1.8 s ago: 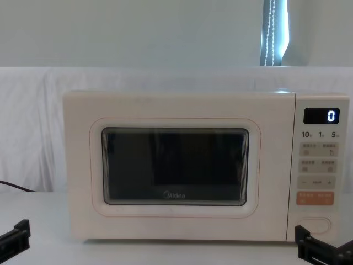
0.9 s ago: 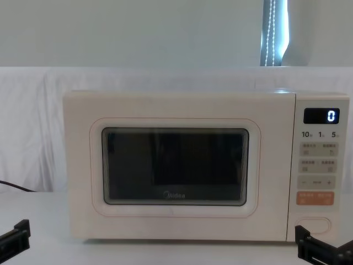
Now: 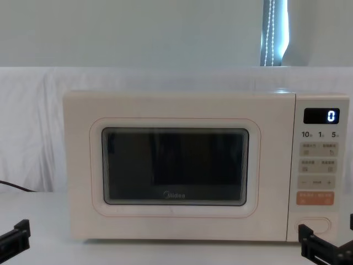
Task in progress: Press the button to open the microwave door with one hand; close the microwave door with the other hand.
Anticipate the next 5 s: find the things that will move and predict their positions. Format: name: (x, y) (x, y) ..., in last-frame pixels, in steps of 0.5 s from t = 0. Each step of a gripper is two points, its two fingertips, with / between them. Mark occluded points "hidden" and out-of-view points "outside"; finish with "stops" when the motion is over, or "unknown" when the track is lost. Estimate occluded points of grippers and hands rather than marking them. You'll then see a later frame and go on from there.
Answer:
right gripper: (302, 230)/(352, 220) (314, 227)/(342, 222) (325, 227)/(337, 224) (330, 225)/(336, 224) (331, 223)/(337, 222) (332, 222)/(339, 220) (327, 219)/(333, 218) (319, 219)/(325, 218) (314, 222)/(320, 222) stops

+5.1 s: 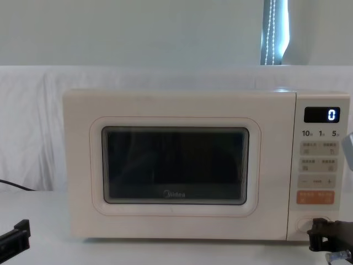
cream microwave door: (179, 166) (179, 166) (179, 166) (179, 166) (179, 166) (182, 170) (162, 177) (133, 182) (124, 182) stops
right gripper: (315, 222)/(320, 222) (311, 223)/(316, 222) (310, 222)/(316, 221) (311, 221)/(316, 221) (312, 222)/(317, 221) (312, 221)/(317, 221) (312, 220)/(317, 219) (313, 218)/(318, 218) (316, 219)/(321, 219) (322, 222)/(328, 221) (331, 218)/(337, 217)

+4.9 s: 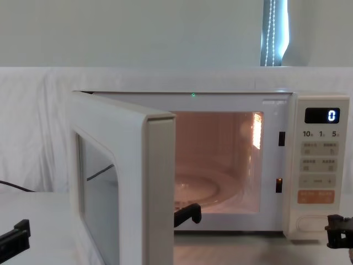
left gripper: (26, 226)/(0, 218) (26, 226)/(0, 218) (26, 226)/(0, 218) (26, 226)/(0, 218) (26, 226)/(0, 218) (26, 226)/(0, 218) (26, 226)/(0, 218) (25, 226)/(0, 218) (18, 225)/(0, 219) (3, 226)/(0, 224) outside
right gripper: (330, 220)/(335, 219) (338, 211)/(344, 210) (337, 214)/(347, 212) (336, 218)/(350, 214) (335, 221)/(352, 216) (325, 221)/(352, 215) stops

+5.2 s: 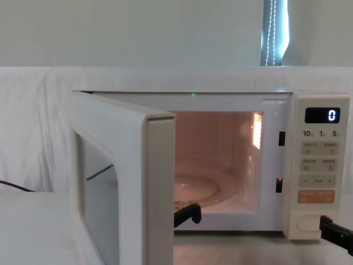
cream microwave door: (122, 182) (122, 182) (122, 182) (122, 182) (130, 182) (146, 182) (161, 181) (177, 180) (186, 179) (188, 176) (186, 173)
left gripper: outside outside outside (34, 143)/(31, 142) (86, 136)/(83, 135) (117, 136)/(113, 135) (136, 132)/(132, 131) (156, 128)/(152, 127) (167, 123)/(163, 122) (175, 118)/(171, 118) (190, 118)/(186, 117)

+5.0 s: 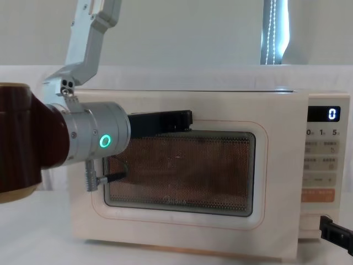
cream microwave door: (186, 173) (185, 169) (182, 167) stops
left gripper: (190, 118)/(186, 117) (194, 116)/(189, 116) (192, 114)/(188, 114) (192, 115)/(188, 115) (193, 116)/(188, 116) (194, 116)/(189, 116) (189, 108)/(184, 107) (149, 112)/(145, 112) (97, 145)/(91, 145) (55, 174)/(45, 173) (52, 184)/(31, 183)

